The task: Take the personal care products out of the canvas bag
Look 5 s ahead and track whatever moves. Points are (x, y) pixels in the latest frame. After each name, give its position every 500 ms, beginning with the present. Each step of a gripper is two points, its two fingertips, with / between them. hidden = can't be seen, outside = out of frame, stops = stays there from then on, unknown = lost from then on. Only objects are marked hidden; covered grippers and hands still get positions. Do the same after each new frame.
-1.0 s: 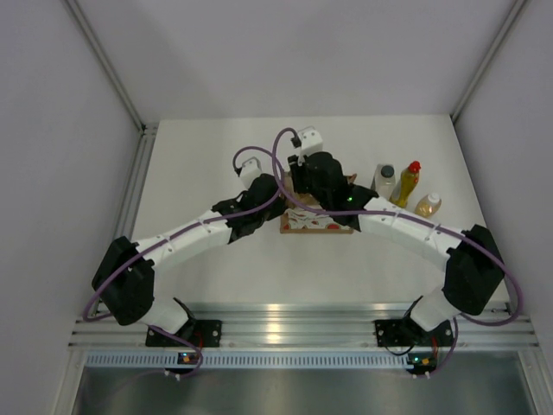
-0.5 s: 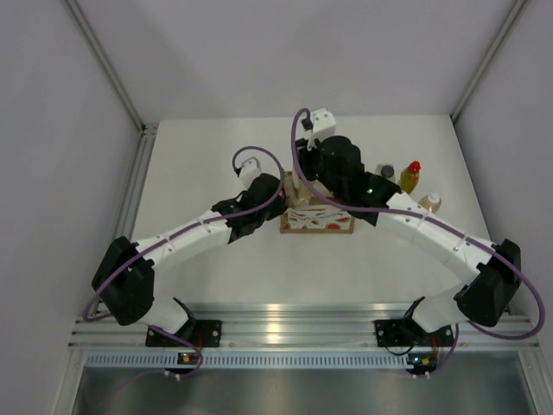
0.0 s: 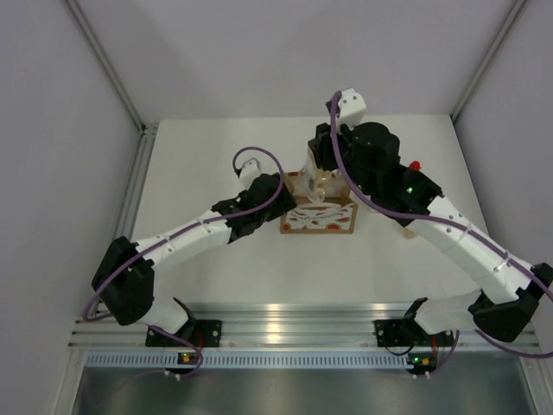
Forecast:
amber bottle with white cap: (317, 176) (347, 169) (372, 188) (385, 214) (383, 225) (388, 229) stops
robot's left gripper: (274, 209)/(295, 198) (269, 200)/(295, 188) (255, 178)/(284, 170) (232, 180)/(265, 177) (207, 203)/(241, 200) (189, 212)/(224, 209) (180, 219)/(214, 213) (149, 222)/(181, 206) (139, 227)/(172, 213) (140, 233)/(174, 222) (141, 235)/(175, 224)
robot's right gripper: (311, 142)/(320, 138) (343, 128)/(353, 124) (397, 133)/(408, 132) (387, 182)/(396, 181) (381, 203)/(389, 201) (389, 204)/(397, 203) (378, 201)/(407, 200) (400, 184)/(437, 187) (426, 214)/(467, 217) (433, 227)/(475, 229) (433, 228)/(474, 230)

